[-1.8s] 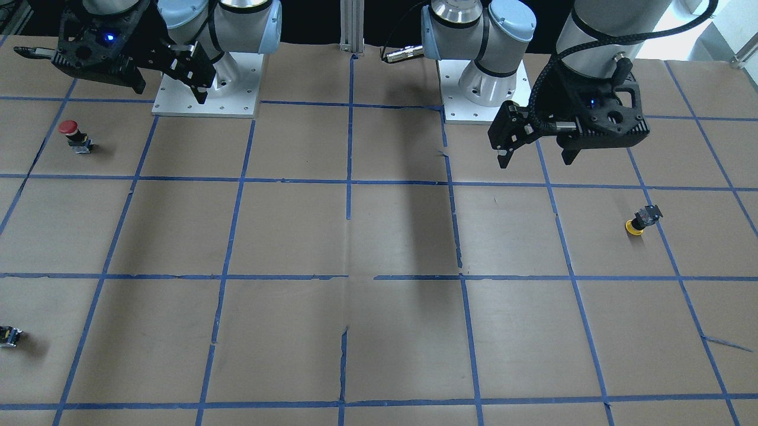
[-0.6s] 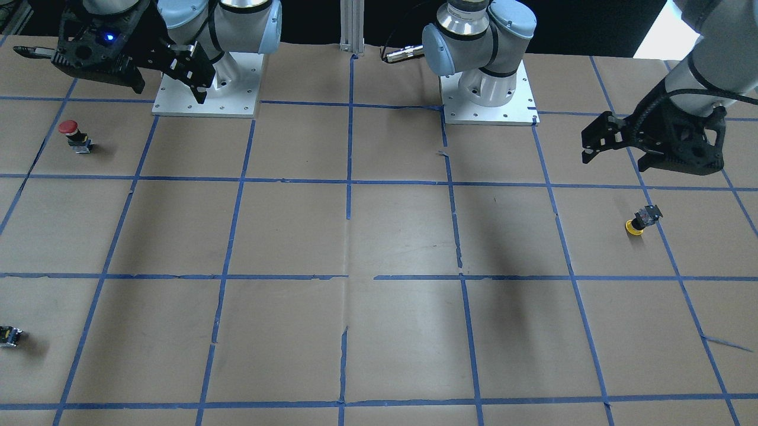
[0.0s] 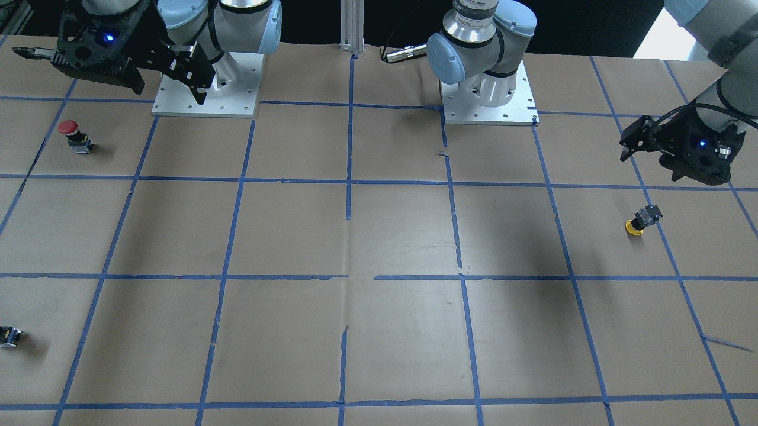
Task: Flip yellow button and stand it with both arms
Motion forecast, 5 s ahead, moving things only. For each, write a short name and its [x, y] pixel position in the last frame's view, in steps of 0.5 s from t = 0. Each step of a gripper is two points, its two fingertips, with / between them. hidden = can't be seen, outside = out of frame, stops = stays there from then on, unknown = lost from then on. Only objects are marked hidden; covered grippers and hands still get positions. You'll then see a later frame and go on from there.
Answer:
yellow push button: [643, 220] [643, 220] [643, 220] [643, 220] [643, 220] [636, 219] [621, 216] [606, 213] [565, 198] [475, 159] [413, 117]
robot's left gripper: [671, 178]/[624, 159] [673, 199]/[634, 174] [658, 215]/[631, 184] [658, 220]/[636, 188] [662, 229]/[641, 196] [656, 231]/[639, 202] [651, 225]/[642, 210] [643, 219]/[632, 204] [579, 211]/[566, 194] [492, 175]/[479, 155] [412, 118]/[403, 93]
robot's right gripper: [203, 99]/[147, 90] [204, 99]/[148, 90] [203, 100]/[147, 90] [203, 99]/[147, 89] [203, 99]/[147, 90] [204, 101]/[148, 92] [206, 101]/[150, 92] [213, 107]/[162, 95] [234, 116]/[195, 96] [260, 134]/[242, 107] [269, 126]/[264, 97]

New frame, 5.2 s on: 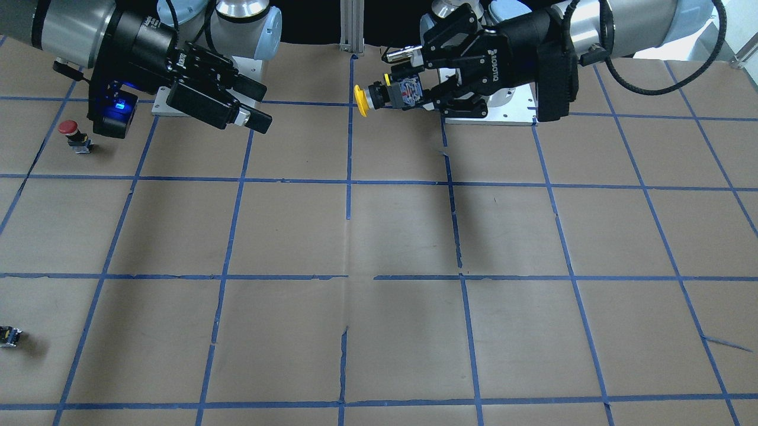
yellow push button: [390, 95] [371, 69] [353, 44] [348, 37] [348, 38] [348, 38] [348, 38] [346, 37] [308, 64] [248, 108] [189, 150]
robot's left gripper: [381, 85]/[374, 57] [358, 52]/[354, 21] [355, 49]/[353, 18] [355, 49]/[353, 19] [356, 51]/[353, 21] [356, 52]/[353, 21] [356, 51]/[353, 21] [366, 65]/outside [378, 88]/[363, 28] [429, 140]/[394, 109] [494, 155]/[441, 143]
robot's right gripper: [273, 118]/[271, 90] [281, 91]/[283, 67] [301, 51]/[302, 31] [309, 40]/[312, 20] [316, 46]/[318, 25] [324, 45]/[325, 30] [327, 42]/[327, 32] [327, 43]/[327, 33] [277, 77]/[283, 64] [202, 141]/[205, 128] [154, 152]/[147, 136]

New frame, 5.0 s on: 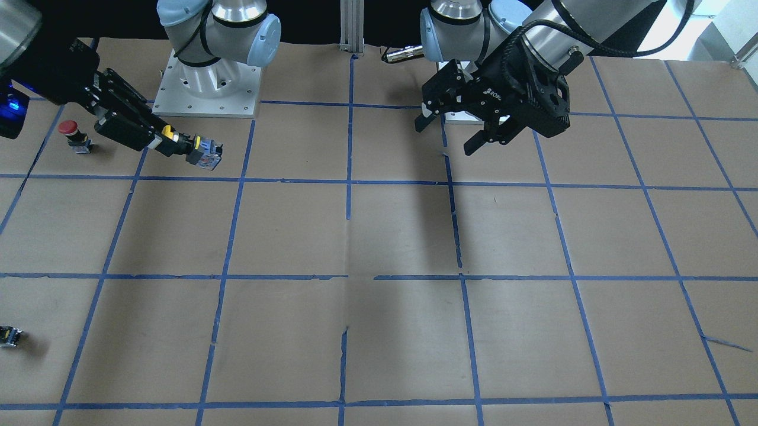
yellow push button: [193, 148] [141, 174] [89, 200] [37, 226] [39, 228] [47, 226] [49, 225] stops
robot's left gripper: [490, 155]/[438, 142] [528, 167]/[471, 160] [546, 170]/[492, 164] [544, 170]/[490, 165] [547, 170]/[492, 165] [545, 170]/[491, 165] [547, 171]/[491, 166] [547, 171]/[492, 166] [550, 165]/[495, 160] stops
robot's right gripper: [157, 152]/[151, 136] [87, 164]/[80, 146] [51, 206]/[45, 188] [25, 231]/[20, 213] [30, 232]/[26, 214] [41, 228]/[36, 211] [45, 227]/[38, 206] [37, 228]/[23, 188] [34, 214]/[17, 174] [73, 209]/[46, 170] [150, 172]/[110, 143]

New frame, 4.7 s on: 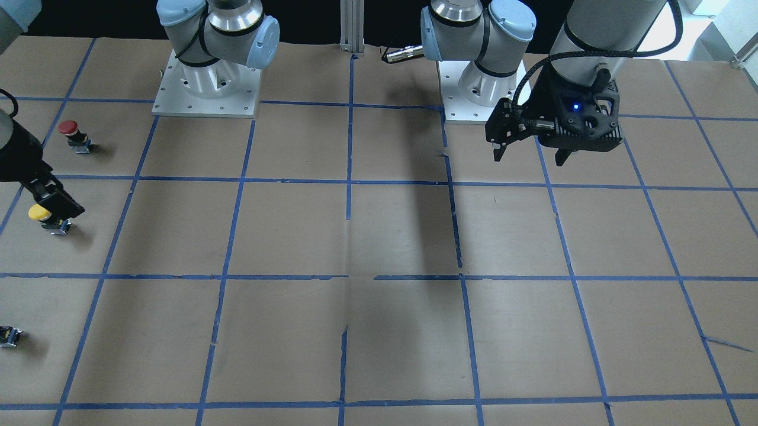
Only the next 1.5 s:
robot's right gripper: [100, 204]/[68, 169] [174, 156]/[129, 131] [211, 137]/[156, 129] [225, 121]/[171, 118]

